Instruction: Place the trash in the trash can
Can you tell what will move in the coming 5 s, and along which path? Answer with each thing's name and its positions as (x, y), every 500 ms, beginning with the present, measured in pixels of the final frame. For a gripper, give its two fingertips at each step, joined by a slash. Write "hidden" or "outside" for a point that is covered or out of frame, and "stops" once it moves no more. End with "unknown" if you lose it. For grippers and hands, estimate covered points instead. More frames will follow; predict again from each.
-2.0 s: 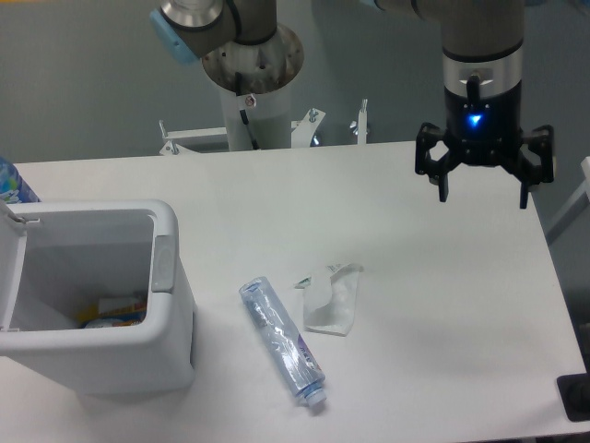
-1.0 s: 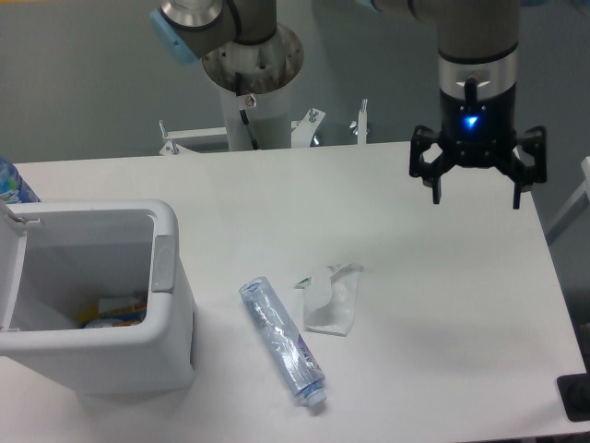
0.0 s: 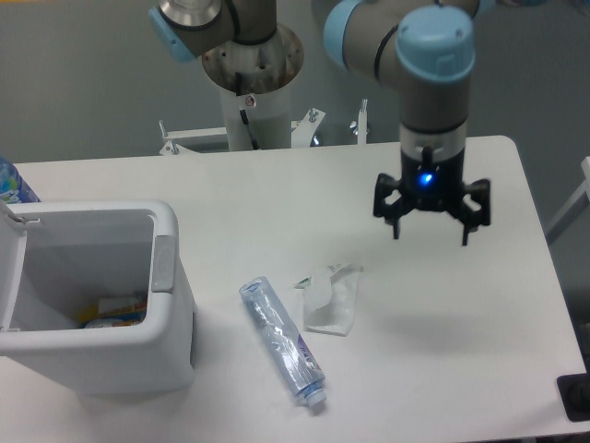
white plastic wrapper: (330, 298) (330, 298) (330, 298) (330, 298) (330, 299) (335, 302) (355, 309) (374, 322) (353, 335) (272, 314) (190, 293)
gripper: (463, 239)/(401, 235) (414, 275)/(359, 263) (390, 293)/(339, 277) (360, 305)/(312, 288) (340, 306)/(320, 299) (330, 302)/(329, 301) (340, 298)/(340, 298) (362, 311)/(362, 311) (373, 331)/(373, 331) (341, 310)/(341, 310) (198, 266)/(198, 266)

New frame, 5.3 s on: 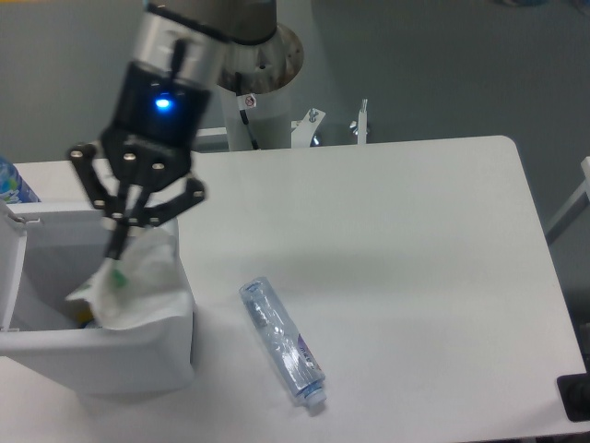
white plastic wrapper: (136, 280) (104, 280) (80, 281) (90, 290) (112, 311) (118, 317) stops
gripper: (114, 253)/(114, 253) (39, 250)/(36, 250) (56, 263)/(54, 262) (76, 275)/(43, 263) (125, 277)/(50, 256) (266, 269)/(189, 273) (351, 265)/(287, 288) (365, 324)/(309, 347) (359, 377)/(309, 398) (353, 383)/(305, 404) (352, 392)/(306, 414)

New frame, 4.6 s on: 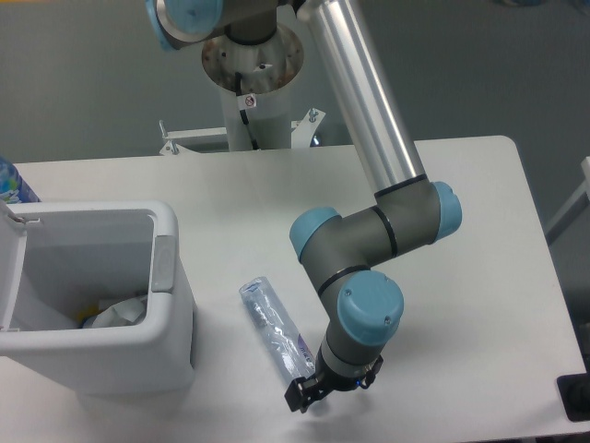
clear plastic bottle: (282, 341) (282, 341) (282, 341) (282, 341) (282, 341) (282, 341) (283, 340) (284, 339) (285, 336) (292, 335) (313, 340)
gripper: (352, 385)/(305, 406) (353, 393)/(307, 414) (348, 397)/(311, 415) (337, 399)/(304, 415) (332, 398)/(303, 411) (331, 398)/(304, 410) (329, 399)/(305, 409) (327, 398)/(306, 407) (326, 398)/(306, 406) (332, 394)/(311, 403) (363, 397)/(339, 407)

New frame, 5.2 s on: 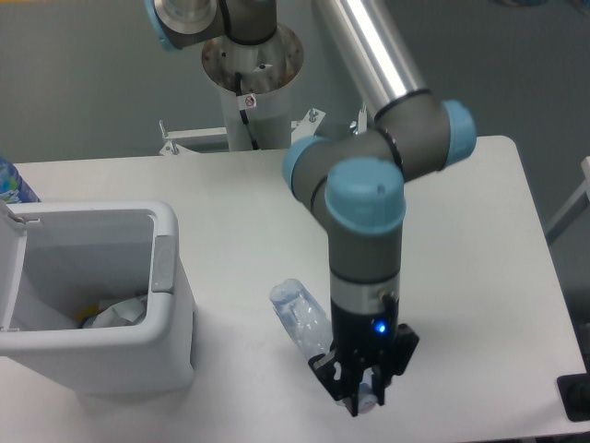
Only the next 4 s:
clear plastic bottle: (321, 341) (344, 340) (329, 293) (208, 283) (88, 272) (59, 274) (77, 275) (81, 276) (81, 278)
gripper: (374, 401)/(349, 411) (414, 388)/(381, 399) (401, 314)/(361, 325) (252, 273)/(203, 278) (61, 295)/(13, 293) (50, 322)/(6, 319) (69, 324)/(8, 319) (126, 315)/(32, 310) (260, 313)/(168, 321)

